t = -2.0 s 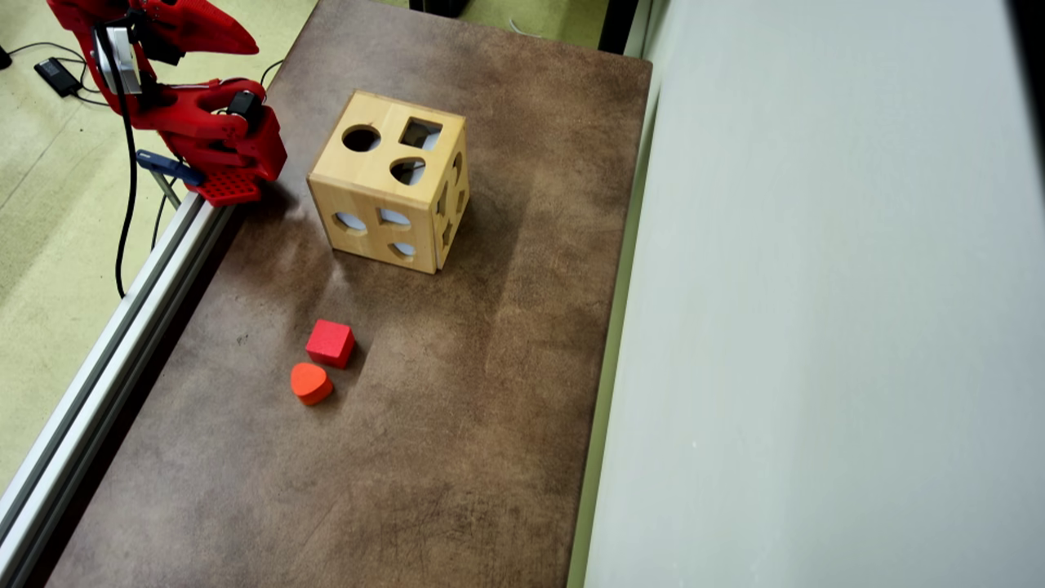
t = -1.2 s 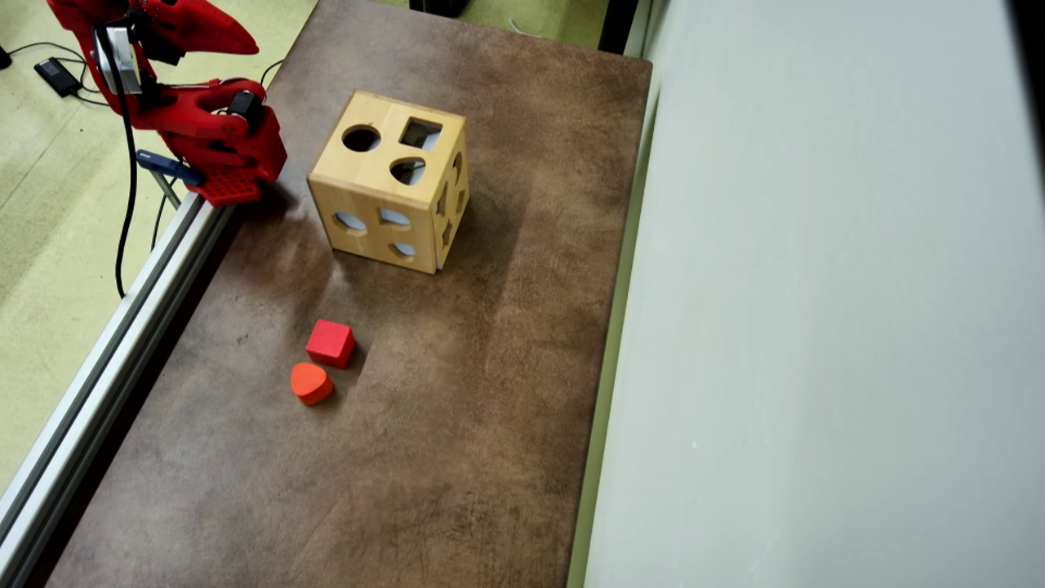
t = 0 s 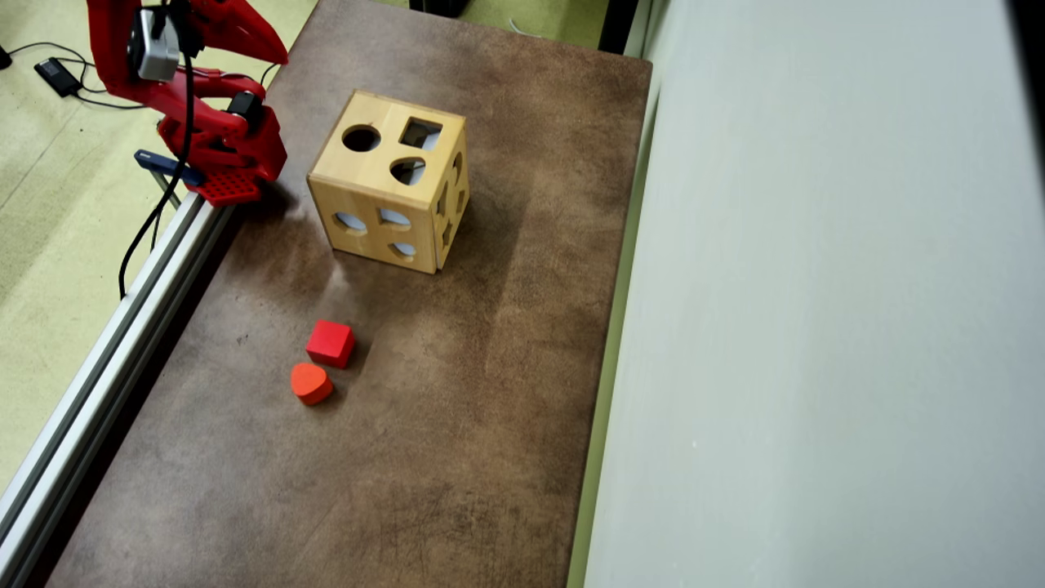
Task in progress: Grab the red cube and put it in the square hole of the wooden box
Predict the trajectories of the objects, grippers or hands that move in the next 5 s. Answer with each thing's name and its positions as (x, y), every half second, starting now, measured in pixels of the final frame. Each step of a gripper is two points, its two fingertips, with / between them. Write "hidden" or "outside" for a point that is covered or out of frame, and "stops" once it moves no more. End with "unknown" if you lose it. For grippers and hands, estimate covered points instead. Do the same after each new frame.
gripper: (300, 58)/(300, 58) (297, 114)/(297, 114) (291, 212)/(291, 212) (288, 268)/(273, 291) (278, 284)/(259, 316) (283, 295)/(263, 327) (291, 313)/(267, 351) (309, 324)/(282, 360) (316, 322)/(289, 357) (314, 321)/(288, 355) (308, 323)/(281, 357)

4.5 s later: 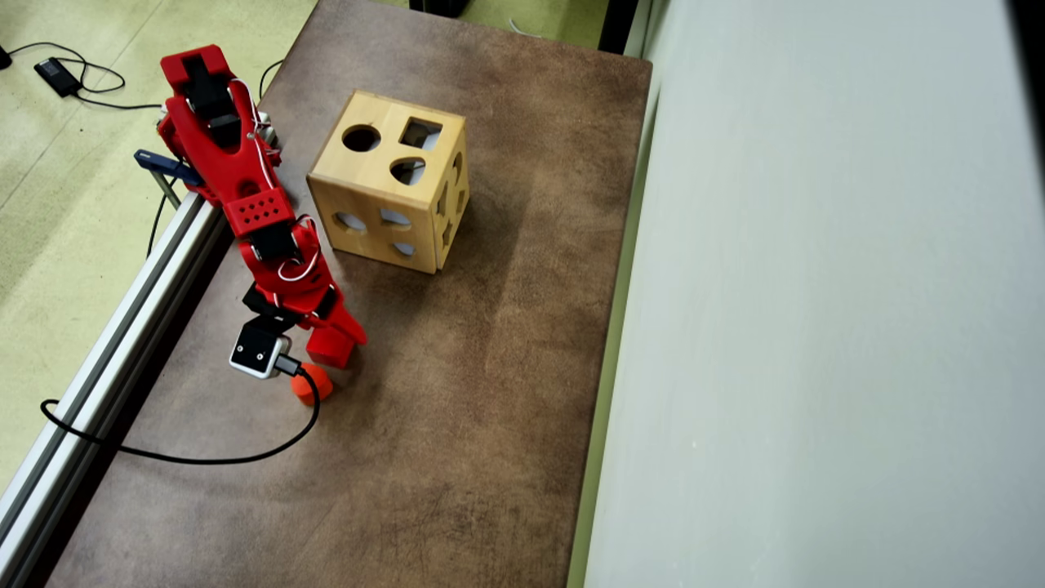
red cube: (330, 343) (330, 343) (330, 343) (330, 343) (330, 343) (330, 343) (327, 344) (322, 345) (305, 287) (341, 140) (387, 114)
gripper: (314, 321)/(288, 355) (308, 323)/(281, 357) (310, 322)/(283, 356) (313, 331)/(286, 365) (313, 331)/(286, 365) (315, 330)/(289, 365) (316, 330)/(302, 348) (316, 333)/(302, 352) (310, 286)/(285, 300) (347, 142)/(330, 160) (393, 108)/(380, 128)

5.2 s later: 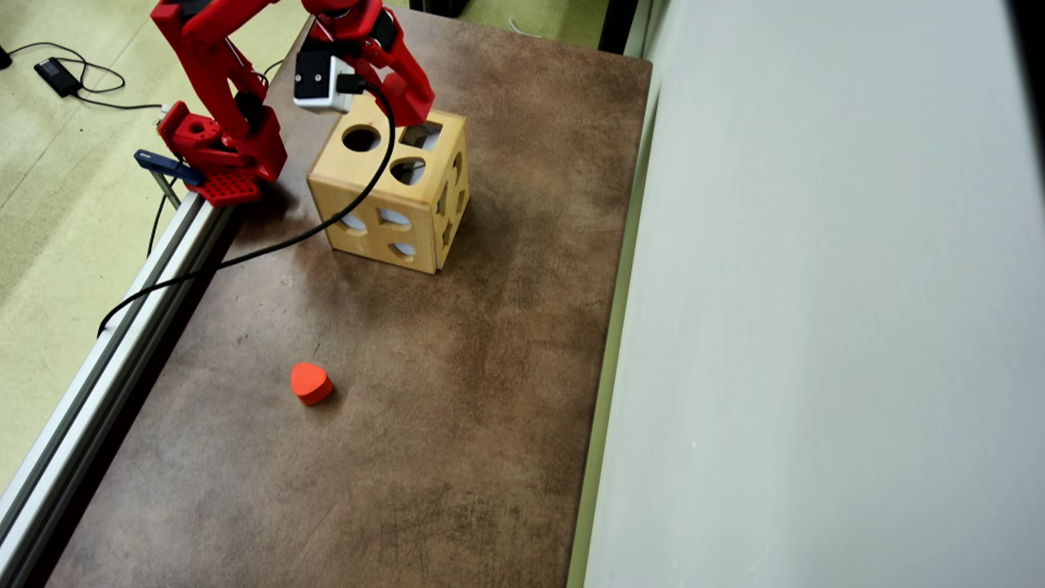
red cube: (405, 103) (413, 121) (413, 119) (413, 118) (414, 121) (415, 122) stops
gripper: (400, 103)/(389, 122) (403, 115)/(393, 133) (405, 116)/(395, 134) (399, 112)/(391, 129) (397, 120)/(388, 137) (403, 117)/(393, 134) (404, 122)/(393, 139) (408, 117)/(398, 134) (408, 119)/(398, 136) (408, 123)/(398, 140) (409, 134)/(399, 150)

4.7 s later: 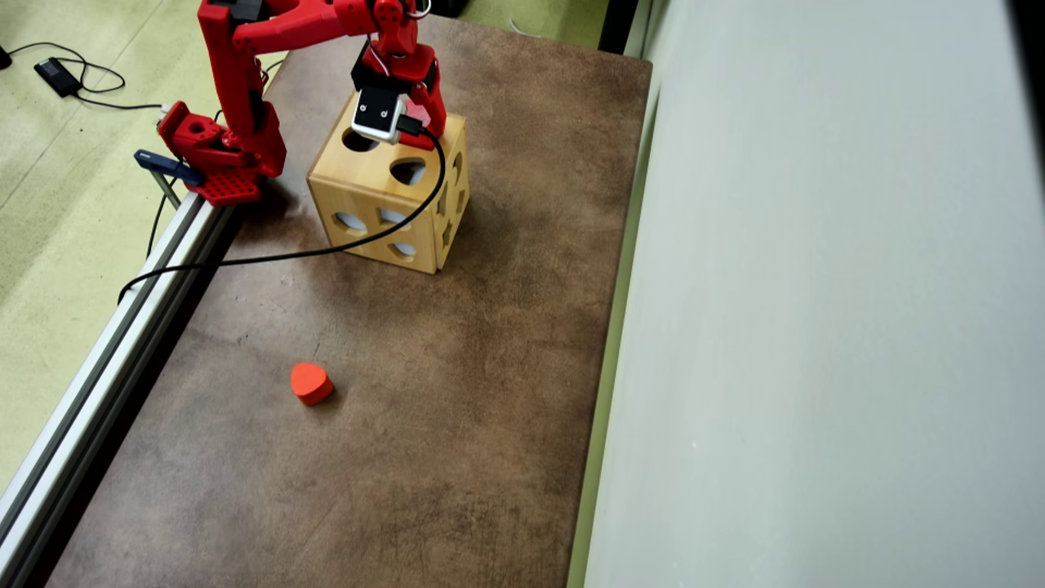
gripper: (408, 123)/(398, 140) (408, 137)/(397, 153) (408, 136)/(398, 152) (406, 133)/(394, 151) (400, 122)/(383, 148) (392, 86)/(389, 91) (345, 57)/(344, 58) (298, 19)/(298, 19) outside (255, 32)/(255, 32) (259, 43)/(259, 43)

